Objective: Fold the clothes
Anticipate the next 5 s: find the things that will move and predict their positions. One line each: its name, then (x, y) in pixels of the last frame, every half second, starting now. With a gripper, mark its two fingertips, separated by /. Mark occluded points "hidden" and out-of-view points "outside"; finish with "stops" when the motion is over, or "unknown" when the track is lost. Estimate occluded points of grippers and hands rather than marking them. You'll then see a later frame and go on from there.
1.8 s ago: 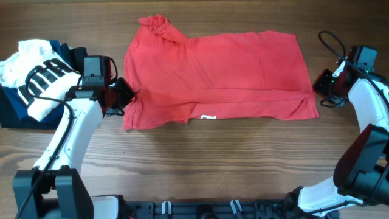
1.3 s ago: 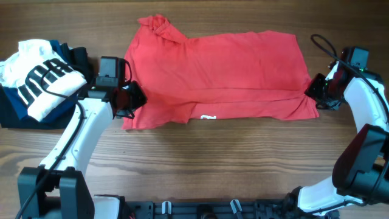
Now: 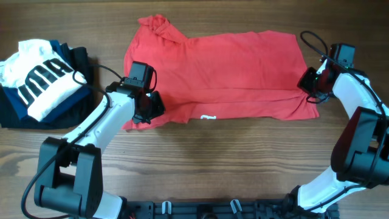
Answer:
robot's left gripper: (152, 114)/(159, 111) (155, 113)/(156, 112) (155, 113)/(156, 112) (154, 116)/(159, 113) (167, 116)/(179, 113) (170, 112)/(182, 110) (179, 111)/(189, 110) (183, 111)/(186, 111) (183, 109)/(183, 109) (168, 77)/(168, 77) (167, 85)/(182, 84)
robot's right gripper: (304, 86)/(304, 86) (310, 81)/(310, 81) (306, 70)/(306, 70) (299, 93)/(301, 95) (299, 103)/(301, 105) (299, 107)/(302, 109) stops

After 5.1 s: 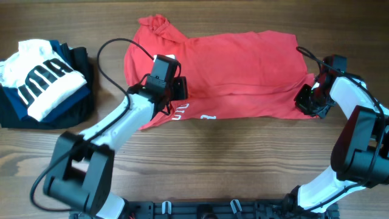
red t-shirt: (216, 77) (216, 77) (216, 77) (216, 77) (216, 77) (216, 77) (216, 77) (216, 77) (216, 78) (219, 80) (219, 89)
robot's left gripper: (168, 87)/(184, 86) (176, 93)/(177, 93) (171, 72)/(171, 72) (159, 72)/(170, 71) (149, 104)/(161, 103) (140, 101)/(151, 100) (144, 96)/(145, 95) (137, 80)/(137, 80) (129, 99)/(138, 96) (129, 119)/(137, 116) (124, 129)/(130, 126)
robot's right gripper: (298, 107)/(302, 110) (298, 107)/(302, 110) (298, 107)/(302, 110) (298, 107)/(302, 110) (298, 107)/(302, 110) (298, 107)/(302, 110) (298, 108)/(302, 110) (298, 108)/(302, 110) (298, 108)/(302, 110) (305, 113)/(309, 115) (314, 122)/(318, 125)

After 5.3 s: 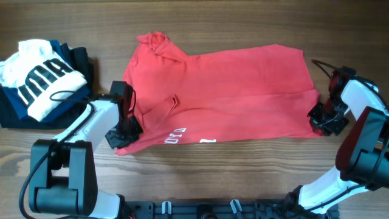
red t-shirt: (217, 97) (213, 102) (213, 102) (213, 102) (213, 102) (217, 105) (223, 108) stops
robot's left gripper: (126, 144)/(130, 141) (127, 152)/(131, 149) (118, 126)/(137, 114) (118, 126)/(137, 115) (118, 126)/(137, 115) (118, 127)/(138, 115) (118, 126)/(138, 115) (119, 122)/(139, 111) (130, 70)/(153, 65) (133, 54)/(150, 50) (147, 57)/(158, 55)
robot's right gripper: (316, 132)/(321, 135) (321, 136)/(325, 138) (326, 102)/(333, 107) (313, 126)/(320, 131) (315, 128)/(323, 135) (322, 141)/(322, 142) (326, 148)/(330, 152) (320, 114)/(334, 128) (307, 108)/(322, 121) stops

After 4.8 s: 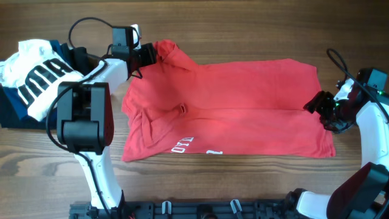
red t-shirt: (222, 108) (222, 108) (222, 108) (223, 108) (224, 109) (224, 109) (224, 109) (224, 109) (224, 109) (225, 109) (226, 116)
robot's left gripper: (140, 55)/(154, 52) (146, 59)/(154, 58) (148, 59)/(154, 59) (152, 67)/(152, 67) (152, 71)/(152, 71) (152, 72)/(152, 72) (152, 74)/(152, 74) (152, 74)/(152, 74) (152, 73)/(152, 73) (146, 61)/(146, 61) (136, 78)/(136, 78)
robot's right gripper: (305, 107)/(321, 120) (305, 107)/(321, 120) (305, 107)/(321, 120) (308, 103)/(322, 115) (311, 63)/(327, 72) (303, 63)/(316, 71) (300, 58)/(314, 66) (303, 64)/(311, 68) (308, 68)/(308, 68) (318, 70)/(318, 70) (321, 86)/(322, 86)

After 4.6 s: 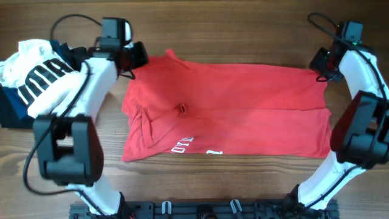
red t-shirt: (225, 109) (226, 117) (227, 125) (227, 131) stops
robot's left gripper: (140, 57)/(140, 57) (135, 83)/(135, 83) (135, 100)/(135, 100) (138, 122)/(138, 122) (137, 133)/(139, 132) (145, 116)/(151, 112) (174, 113)/(183, 111) (178, 119)/(187, 116) (178, 124)/(180, 124) (190, 130)/(191, 130) (190, 133)/(197, 133)
robot's right gripper: (321, 69)/(321, 70) (322, 90)/(323, 91) (335, 108)/(337, 109) (332, 120)/(334, 120) (329, 128)/(331, 129) (317, 127)/(319, 128) (306, 134)/(309, 136) stops

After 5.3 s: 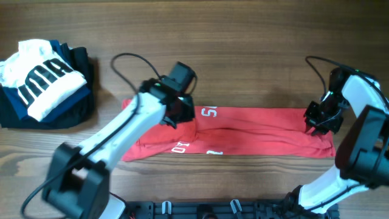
red t-shirt: (227, 131) (227, 131) (227, 131) (230, 130) (236, 129) (244, 128) (234, 128) (230, 129) (228, 129) stops
robot's left gripper: (178, 119)/(187, 117) (163, 115)/(172, 112) (162, 116)/(172, 112) (162, 116)/(172, 112) (159, 114)/(169, 111) stops
robot's right gripper: (308, 130)/(312, 133) (326, 117)/(345, 131) (313, 132)/(334, 145) (315, 133)/(317, 134) (323, 128)/(324, 128) (339, 109)/(339, 109) (299, 106)/(300, 106) (277, 115)/(278, 115) (261, 120)/(264, 120) (247, 123)/(253, 122) (263, 114)/(270, 114)

